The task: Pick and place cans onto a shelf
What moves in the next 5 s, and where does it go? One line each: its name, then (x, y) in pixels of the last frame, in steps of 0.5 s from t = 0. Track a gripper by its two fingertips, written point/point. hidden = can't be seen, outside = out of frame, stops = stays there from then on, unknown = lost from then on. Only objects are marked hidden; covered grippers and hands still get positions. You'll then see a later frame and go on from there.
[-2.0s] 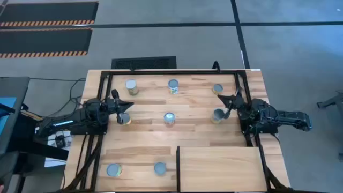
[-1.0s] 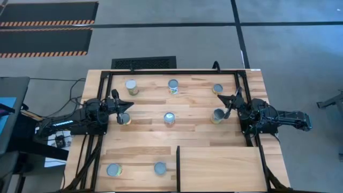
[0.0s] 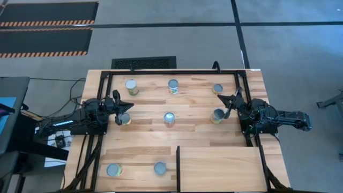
large green-labelled can: (132, 87) (132, 87) hidden hidden hidden hidden (145, 99) (157, 98) (173, 109) (188, 141) (195, 152)
robot's left gripper: (134, 105)/(134, 105) (139, 100)/(139, 100) (137, 89)/(137, 89) (133, 85)/(136, 89) (134, 87)/(134, 87) (135, 93)/(135, 93) (141, 100)/(141, 100) (150, 98)/(150, 98) (165, 111)/(165, 111) (181, 142)/(181, 142) (188, 153)/(188, 153)

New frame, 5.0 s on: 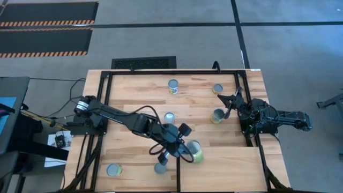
robot's left gripper: (188, 153)/(188, 153) (188, 153)/(188, 153) (187, 156)/(187, 156) (187, 158)/(185, 159) (174, 154)/(174, 154) (157, 135)/(157, 136) (151, 124)/(151, 124) (151, 119)/(151, 119) stops
robot's right gripper: (218, 96)/(218, 95) (218, 96)/(218, 95) (218, 96)/(218, 95) (218, 96)/(218, 95) (218, 96)/(218, 95) (219, 94)/(219, 93) (219, 98)/(219, 97) (206, 129)/(206, 129) (203, 160)/(201, 154) (199, 164)/(196, 159) (196, 161)/(196, 160)

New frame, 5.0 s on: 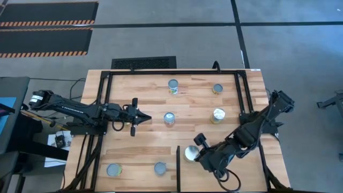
large green-labelled can: (191, 154) (209, 154) (234, 154) (242, 159) (245, 164) (245, 172) (244, 180) (241, 181) (236, 180) hidden (212, 161)
robot's right gripper: (196, 161)/(196, 160) (211, 158)/(211, 158) (234, 159)/(234, 159) (242, 164)/(242, 164) (242, 172)/(242, 172) (245, 178)/(245, 176) (245, 177)/(245, 176) (243, 182)/(245, 178) (228, 189)/(239, 177) (224, 180)/(231, 169) (204, 163)/(210, 149)

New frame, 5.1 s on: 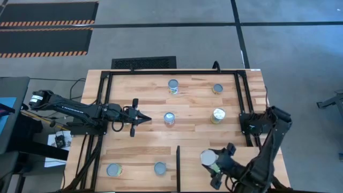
large green-labelled can: (212, 161) (205, 163) (205, 164) (205, 164) (205, 164) (210, 164) (215, 165) (224, 169) (228, 171) stops
robot's right gripper: (201, 163)/(207, 150) (195, 166)/(203, 151) (195, 168)/(202, 152) (191, 159)/(195, 146) (192, 161)/(192, 160) (195, 167)/(195, 167) (205, 163)/(205, 163) (213, 168)/(213, 168) (217, 168)/(217, 168) (220, 171)/(220, 170) (220, 169)/(220, 169)

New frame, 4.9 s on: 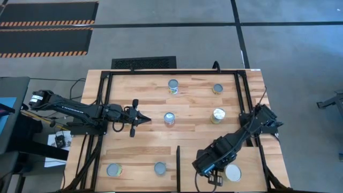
large green-labelled can: (230, 172) (234, 174) (235, 174) (238, 175) (239, 175) (243, 177) (244, 177) (245, 178) (247, 180) stops
robot's left gripper: (151, 120)/(151, 120) (151, 120)/(151, 120) (151, 119)/(151, 120) (151, 119)/(151, 120) (151, 118)/(151, 119) (151, 118)/(151, 118) (151, 117)/(151, 117) (151, 117)/(151, 117) (152, 117)/(152, 117) (157, 115)/(157, 115) (158, 103)/(158, 103)
robot's right gripper: (217, 167)/(217, 167) (224, 172)/(224, 171) (221, 169)/(221, 168) (227, 170)/(227, 170) (227, 167)/(227, 167) (232, 169)/(232, 168) (231, 168)/(231, 168) (238, 174)/(238, 173) (214, 154)/(214, 154) (190, 126)/(190, 126) (186, 102)/(186, 101)

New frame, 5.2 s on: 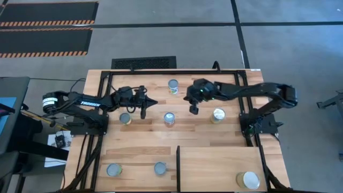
small white-labelled can: (173, 87) (173, 87) (173, 87) (174, 86) (174, 86) (166, 90) (157, 111) (157, 128) (158, 134) (158, 136) (158, 137)
robot's left gripper: (157, 103)/(157, 103) (157, 103)/(157, 103) (160, 94)/(160, 94) (169, 87)/(169, 89) (171, 86)/(171, 89) (164, 93)/(164, 93) (154, 115)/(154, 115) (154, 132)/(154, 132) (157, 134)/(157, 134) (156, 130)/(155, 132) (147, 125)/(147, 125)
robot's right gripper: (183, 100)/(183, 99) (174, 95)/(175, 90) (177, 104)/(177, 103) (174, 113)/(175, 113) (175, 112)/(176, 112) (178, 113)/(178, 112) (180, 118)/(180, 118) (175, 122)/(175, 122) (172, 126)/(172, 126) (172, 126)/(171, 126) (164, 134)/(163, 133)

